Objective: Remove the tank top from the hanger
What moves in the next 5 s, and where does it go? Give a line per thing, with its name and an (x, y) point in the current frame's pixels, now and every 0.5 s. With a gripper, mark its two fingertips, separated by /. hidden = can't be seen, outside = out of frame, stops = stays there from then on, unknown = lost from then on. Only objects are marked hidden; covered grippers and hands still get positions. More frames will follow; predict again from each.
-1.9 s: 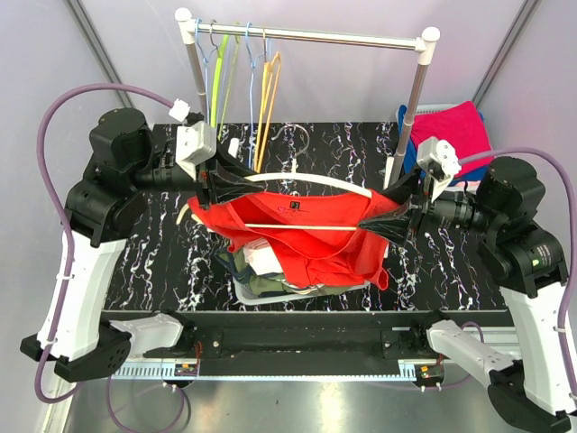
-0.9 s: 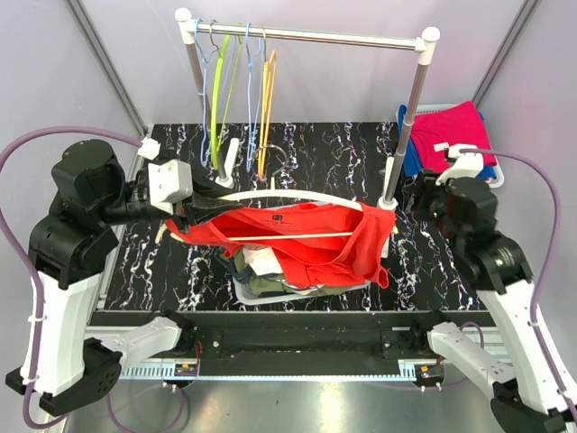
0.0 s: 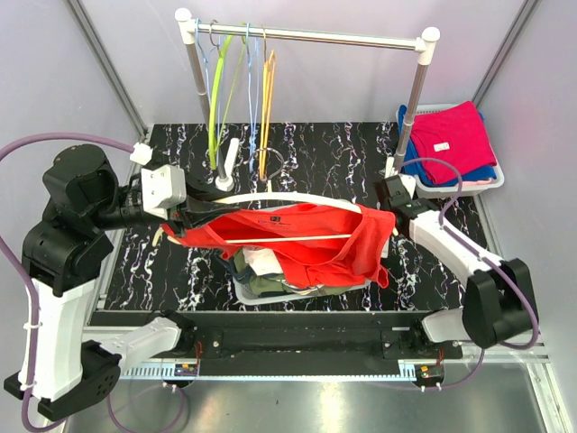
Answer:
red tank top: (294, 243) (294, 243) (294, 243) (294, 244) (291, 244) (284, 236) (282, 226) (283, 225) (282, 224) (282, 228) (284, 234)
cream hanger: (273, 212) (271, 212) (269, 213) (268, 217) (267, 216) (262, 201) (257, 186) (258, 185) (255, 183) (250, 193) (246, 203)
robot's left gripper: (239, 201)/(240, 206) (238, 201)/(238, 206) (235, 202)/(235, 207) (233, 206)/(234, 211) (232, 206)/(233, 212) (233, 185)/(235, 188) (230, 176)/(232, 180) (237, 174)/(239, 178) (236, 169)/(237, 173) (221, 184)/(223, 188) (216, 203)/(218, 207)
robot's right gripper: (385, 230)/(393, 231) (383, 232)/(396, 234) (382, 232)/(386, 233) (386, 216)/(391, 217) (375, 205)/(379, 206) (382, 198)/(399, 200) (363, 211)/(379, 203) (350, 207)/(362, 196) (349, 198)/(349, 198) (371, 187)/(371, 187) (369, 183)/(369, 183)

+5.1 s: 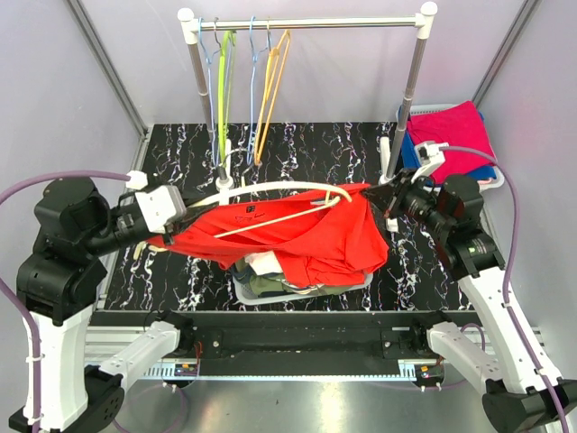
red tank top: (285, 235) (276, 240) (279, 243) (281, 246) (284, 244) (288, 241) (293, 239) stops
cream hanger: (245, 205) (251, 191) (261, 206) (264, 213) (273, 207) (285, 203) (310, 203) (321, 219) (323, 224) (325, 227) (337, 233)
robot's left gripper: (215, 198)/(217, 202) (219, 184)/(221, 188) (233, 196)/(235, 201) (238, 207)/(239, 211) (245, 192)/(246, 197) (244, 186)/(246, 201) (232, 189)/(240, 228) (233, 216)/(241, 237) (242, 223)/(246, 234) (244, 227)/(244, 227) (227, 196)/(227, 196)
robot's right gripper: (363, 191)/(363, 191) (362, 213)/(383, 197) (363, 217)/(380, 188) (354, 229)/(358, 199) (353, 231)/(353, 207) (357, 216)/(357, 216) (387, 236)/(387, 236) (394, 254)/(394, 254) (395, 258)/(395, 257) (398, 260)/(398, 260) (407, 269)/(407, 268)

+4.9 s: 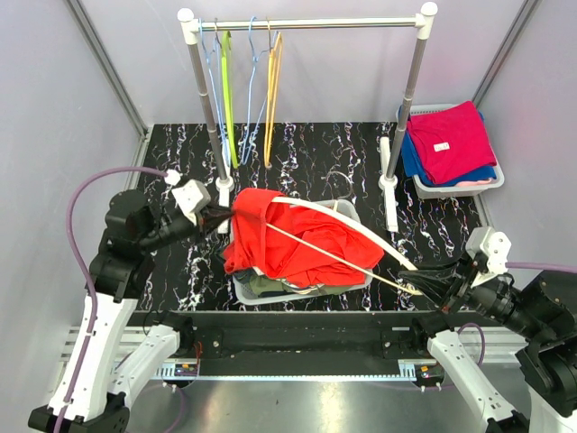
red tank top: (296, 242) (296, 243) (302, 246) (305, 247) (308, 247) (309, 247) (310, 247) (307, 247) stops
cream hanger: (332, 229) (356, 247) (398, 185) (387, 157) (377, 132) (372, 110) (371, 92) (366, 84) (360, 87) stops
robot's left gripper: (234, 211)/(234, 211) (229, 195)/(229, 195) (249, 210)/(249, 212) (252, 226)/(258, 235) (239, 233)/(255, 262) (236, 238)/(251, 266) (242, 238)/(256, 266) (235, 210)/(255, 240) (224, 193)/(244, 229) (205, 181)/(231, 214) (195, 183)/(223, 210)
robot's right gripper: (403, 265)/(403, 265) (429, 288)/(429, 287) (440, 221)/(440, 221) (425, 190)/(425, 189) (418, 164)/(418, 164) (406, 136)/(406, 136) (406, 119)/(406, 119) (401, 110)/(401, 110) (391, 111)/(391, 111) (378, 119)/(387, 117) (381, 159)/(418, 152)

